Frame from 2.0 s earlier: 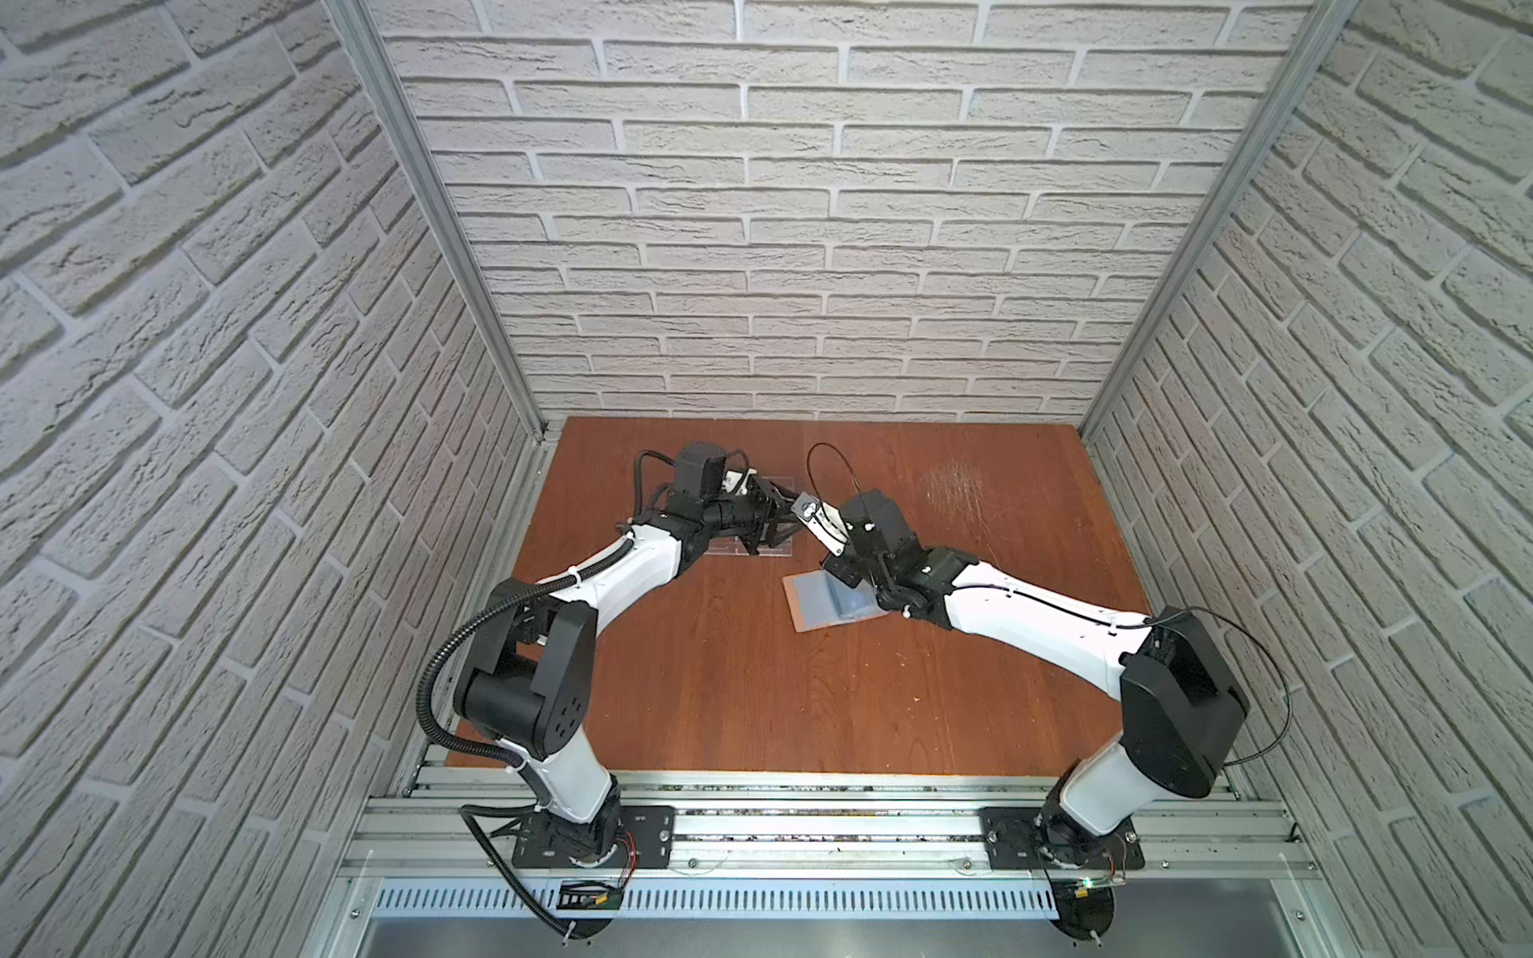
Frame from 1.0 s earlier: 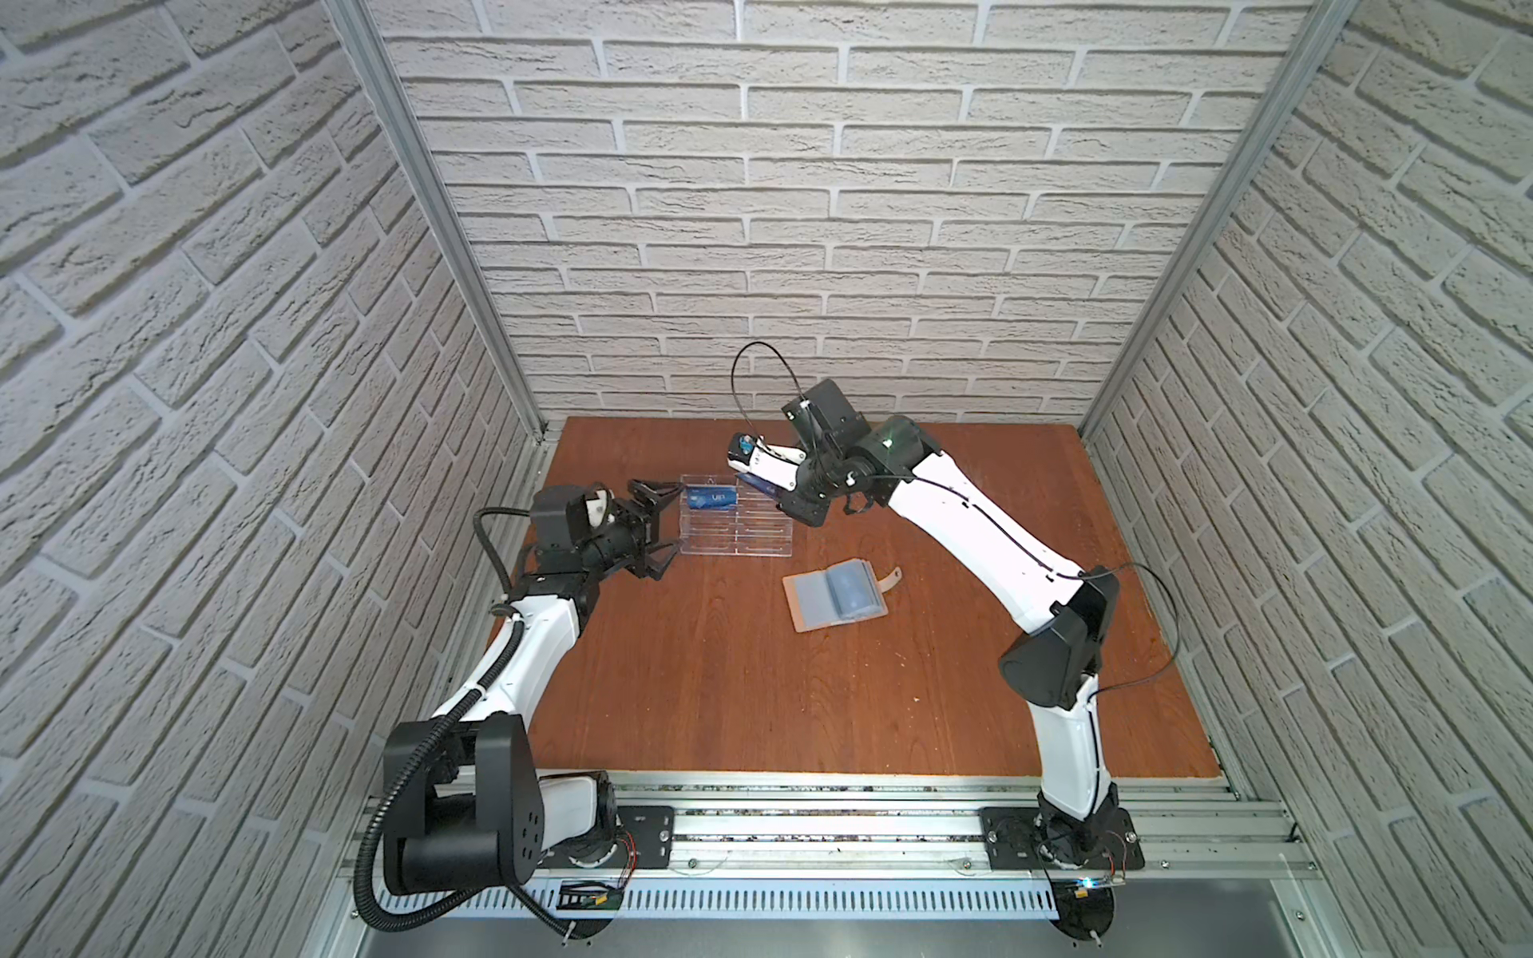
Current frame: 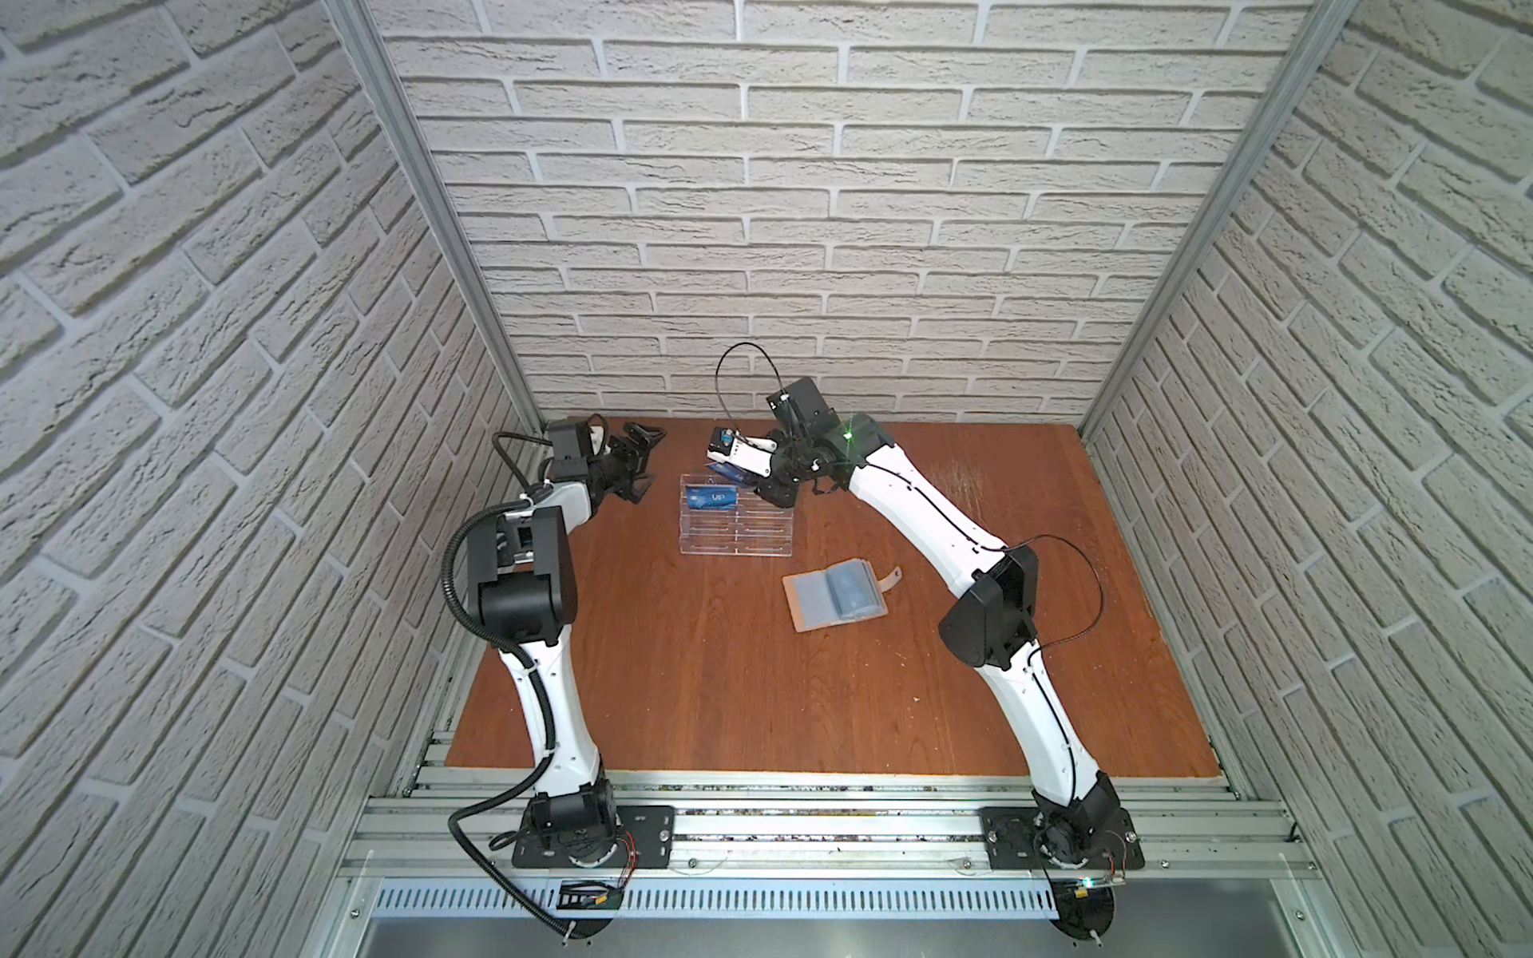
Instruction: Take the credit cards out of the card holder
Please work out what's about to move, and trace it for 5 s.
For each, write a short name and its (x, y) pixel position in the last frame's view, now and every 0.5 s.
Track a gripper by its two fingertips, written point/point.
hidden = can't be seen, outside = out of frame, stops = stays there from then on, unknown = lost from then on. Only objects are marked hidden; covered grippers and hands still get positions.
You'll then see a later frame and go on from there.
clear acrylic card rack: (735, 515) (745, 517) (761, 527) (787, 535) (793, 536) (793, 536) (793, 536) (795, 536) (805, 540) stops
blue credit card: (711, 498) (721, 501) (735, 509) (757, 518) (762, 520) (762, 520) (762, 520) (766, 520) stops
blue credit card: (731, 472) (743, 489) (753, 495) (768, 500) (778, 499) (786, 496) (788, 502) (790, 505) (790, 505) (788, 510) (781, 520)
robot's left gripper: (656, 473)/(668, 431) (708, 469)/(725, 432) (722, 485)/(737, 448) (747, 498)/(762, 459) (759, 468)/(772, 429) (731, 483)/(745, 441) (719, 502)/(734, 458) (740, 498)/(754, 454) (761, 490)/(775, 446) (720, 508)/(729, 462) (722, 522)/(724, 475)
robot's right gripper: (748, 480)/(749, 479) (759, 501)/(759, 500) (772, 507)/(772, 505) (789, 511)/(789, 509) (795, 513)/(795, 511) (809, 505)/(809, 503) (808, 508)/(808, 507) (811, 514)/(811, 512) (812, 513)/(812, 512) (808, 513)/(808, 512) (798, 512)/(798, 510)

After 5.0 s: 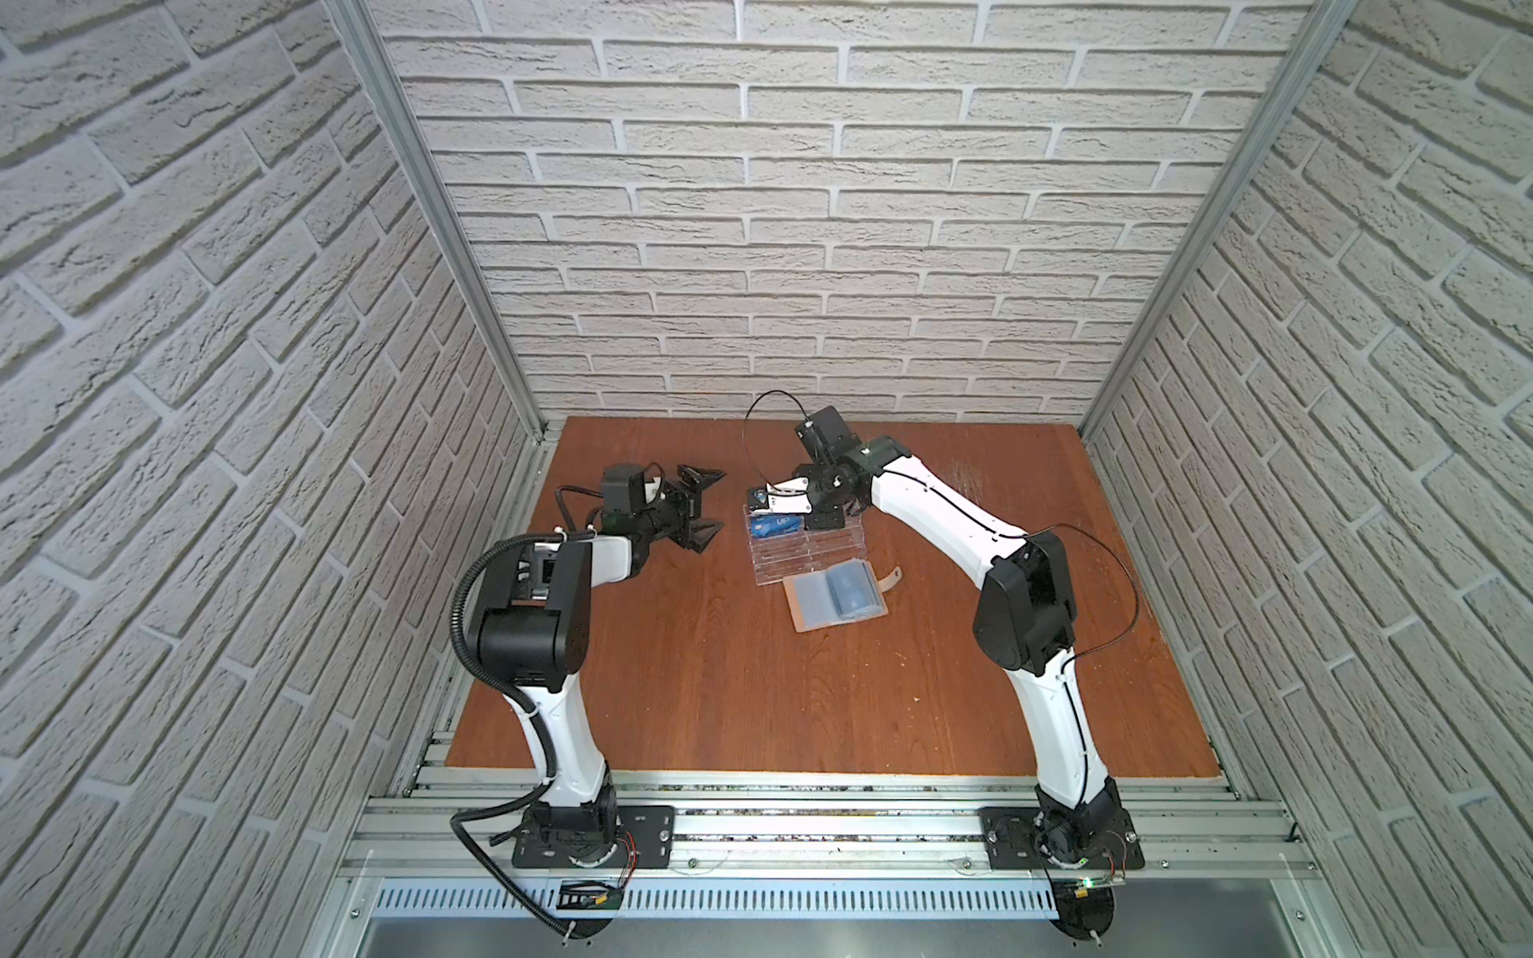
robot's left gripper: (722, 522)/(724, 475) (717, 521)/(718, 473) (717, 519)/(718, 472) (717, 519)/(718, 472) (717, 519)/(718, 472) (717, 519)/(718, 472) (718, 518)/(719, 471) (719, 518)/(720, 471) (730, 524)/(733, 477) (736, 527)/(747, 481) (803, 525)/(836, 490)
robot's right gripper: (798, 512)/(798, 510) (796, 513)/(796, 511) (799, 520)/(798, 515) (796, 517)/(795, 515) (797, 510)/(797, 508) (800, 501)/(799, 500) (799, 508)/(798, 506) (798, 509)/(797, 502) (800, 508)/(797, 491) (829, 501)/(841, 440) (926, 449)/(993, 429)

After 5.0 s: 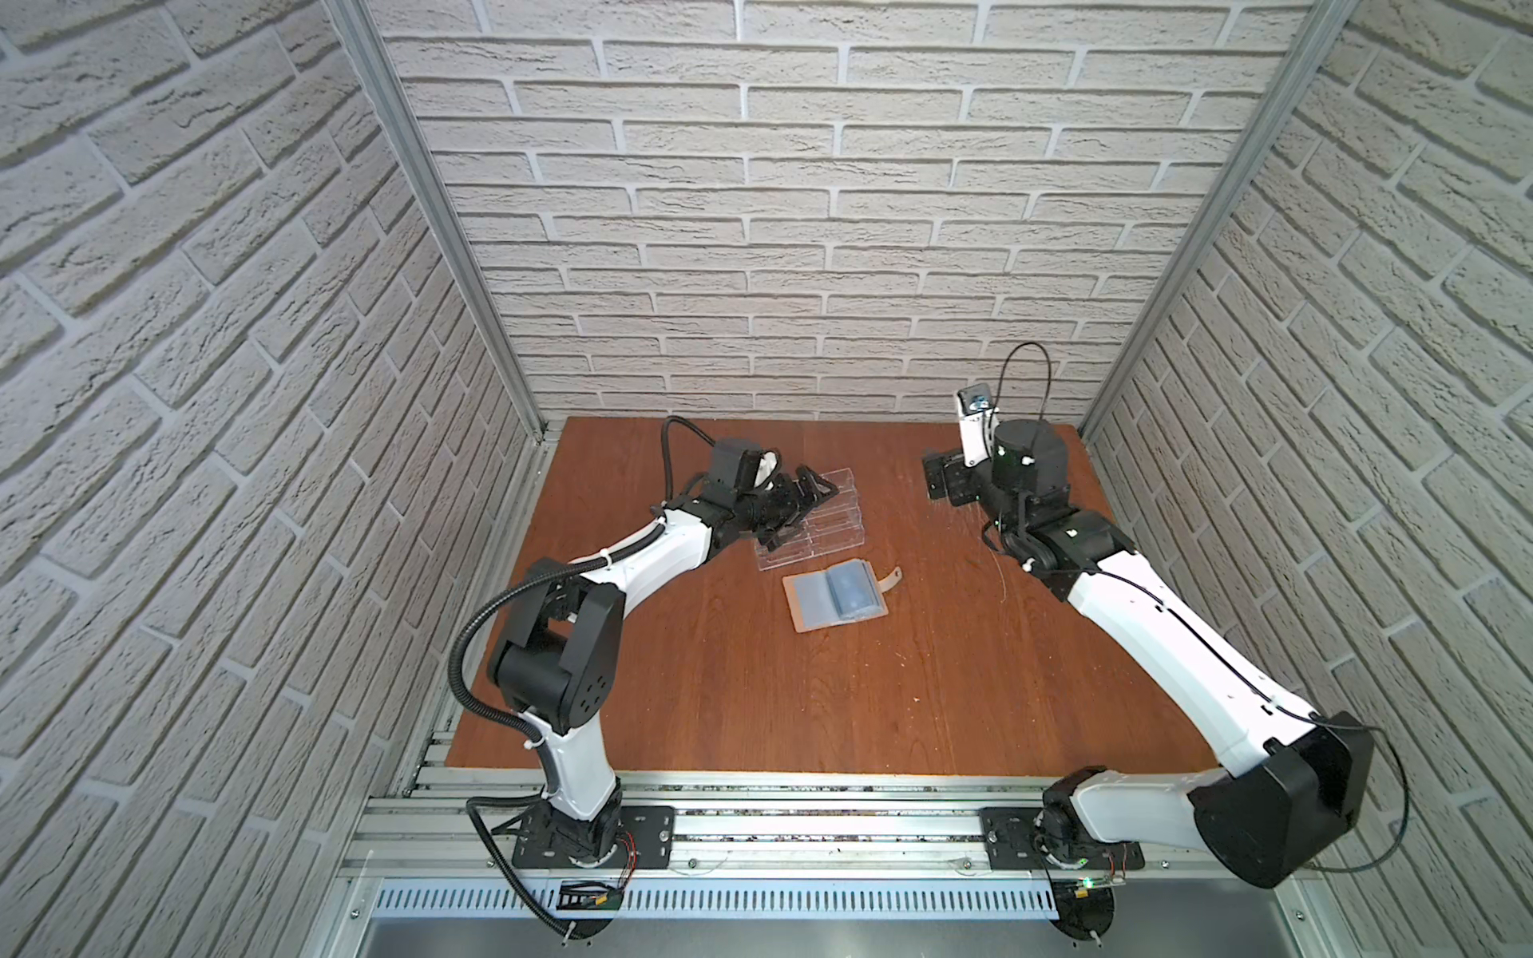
robot's left gripper: (803, 525)/(836, 490) (794, 530)/(834, 502) (789, 516)/(827, 487) (783, 516)/(820, 486) (714, 501)/(744, 465) (733, 501)/(760, 468) (749, 492)/(776, 460) (759, 491)/(786, 459) (760, 490)/(786, 458) (743, 495)/(764, 458) (749, 489)/(764, 451)
robot's right gripper: (926, 449)/(993, 429) (897, 515)/(954, 506) (881, 527)/(934, 518) (866, 519)/(918, 513) (842, 482)/(889, 482) (825, 488)/(865, 490) (821, 491)/(858, 494) (830, 497)/(868, 500) (845, 496)/(888, 498) (788, 508)/(832, 502) (775, 509)/(818, 506)

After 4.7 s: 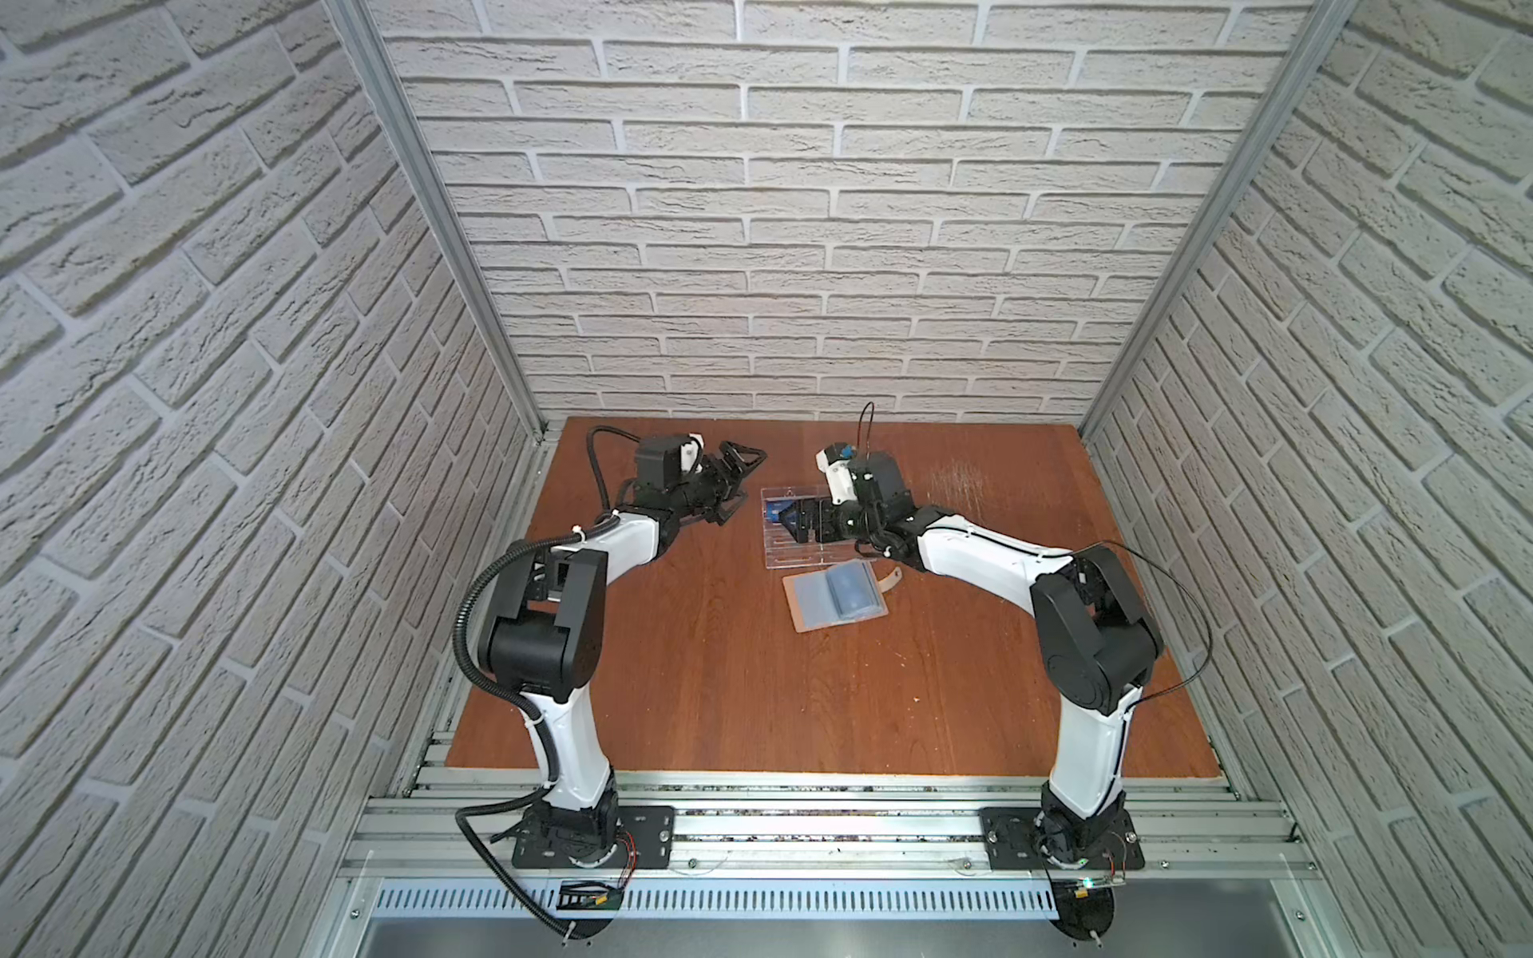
robot's left gripper: (747, 492)/(764, 455) (750, 490)/(764, 452) (751, 492)/(765, 454) (749, 511)/(767, 473) (805, 565)/(829, 529) (809, 584)/(828, 545) (807, 586)/(822, 545) stops
robot's right gripper: (780, 515)/(823, 511) (771, 505)/(813, 502) (770, 508)/(812, 505) (804, 523)/(850, 518) (844, 616)/(890, 612) (839, 610)/(881, 607) (832, 592)/(871, 592) stops

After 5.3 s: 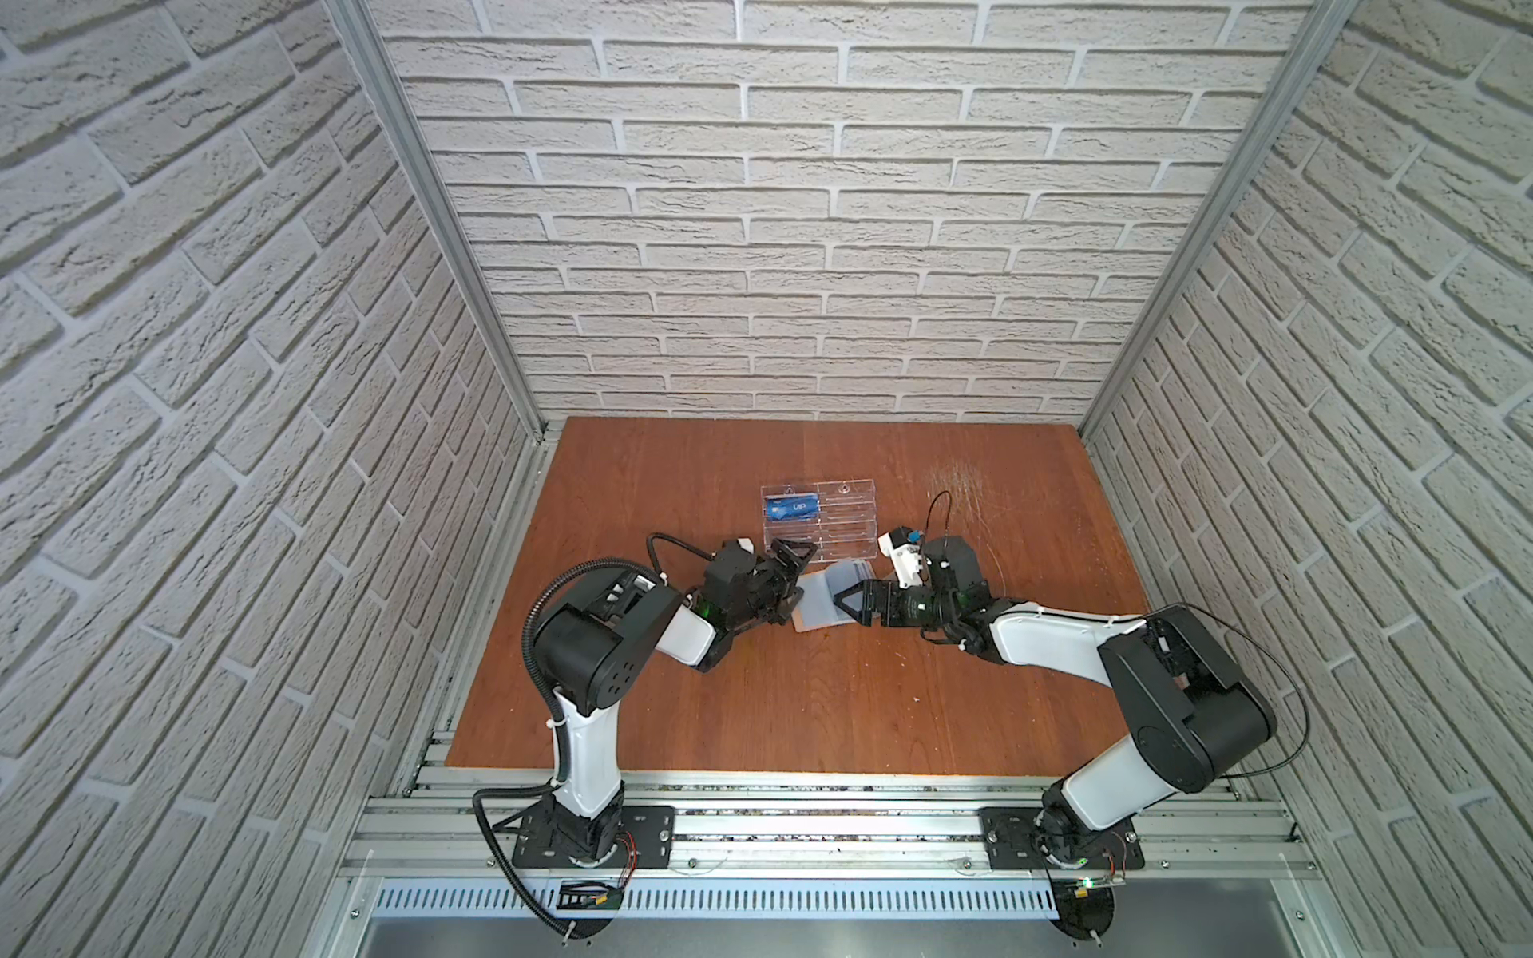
robot's left gripper: (802, 590)/(816, 549) (801, 591)/(814, 551) (799, 592)/(812, 551) (788, 592)/(802, 550) (811, 554)/(829, 515) (831, 584)/(853, 546) (826, 593)/(848, 556) stops

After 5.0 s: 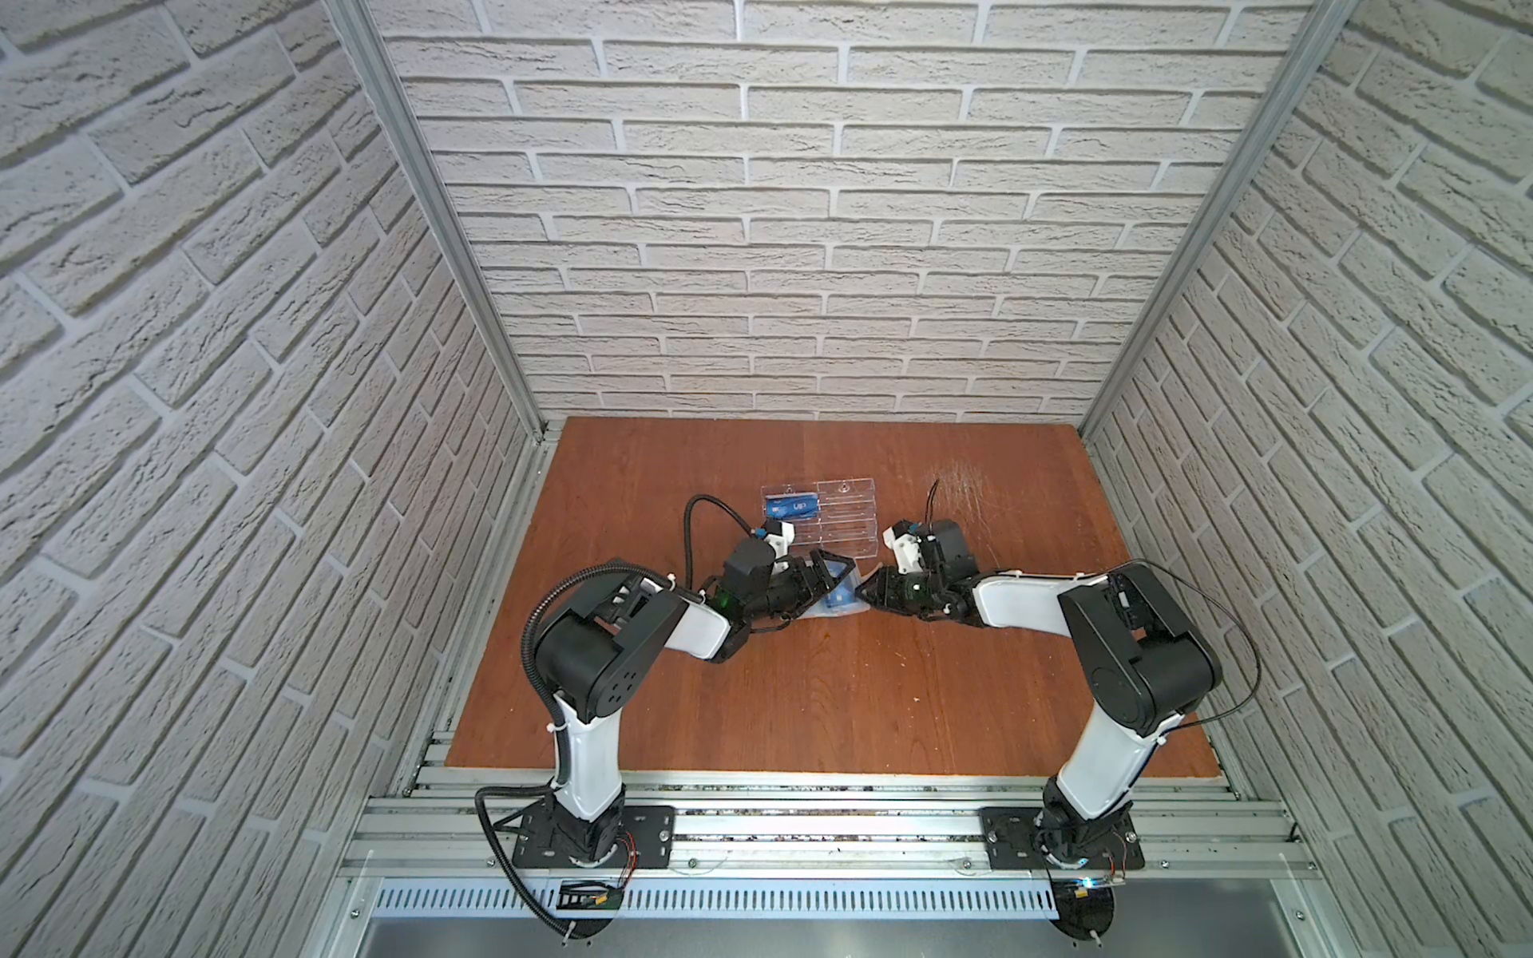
tan card holder with clear sleeves: (822, 587) (819, 587) (819, 587) (819, 587) (816, 585) (806, 584) (796, 591) (786, 596) (778, 599) stops
robot's left gripper: (829, 588)/(855, 566) (834, 591)/(858, 572) (835, 591)/(859, 574) (837, 590)/(860, 573) (832, 589)/(854, 570) (826, 585)/(845, 568) (818, 601)/(838, 585) (803, 604)/(821, 586) stops
robot's right gripper: (855, 594)/(866, 597) (853, 595)/(866, 598) (860, 592)/(877, 598) (863, 586)/(877, 593) (857, 581)/(865, 584) (851, 581)/(854, 582) (838, 590)/(840, 590) (828, 597)/(829, 597) stops

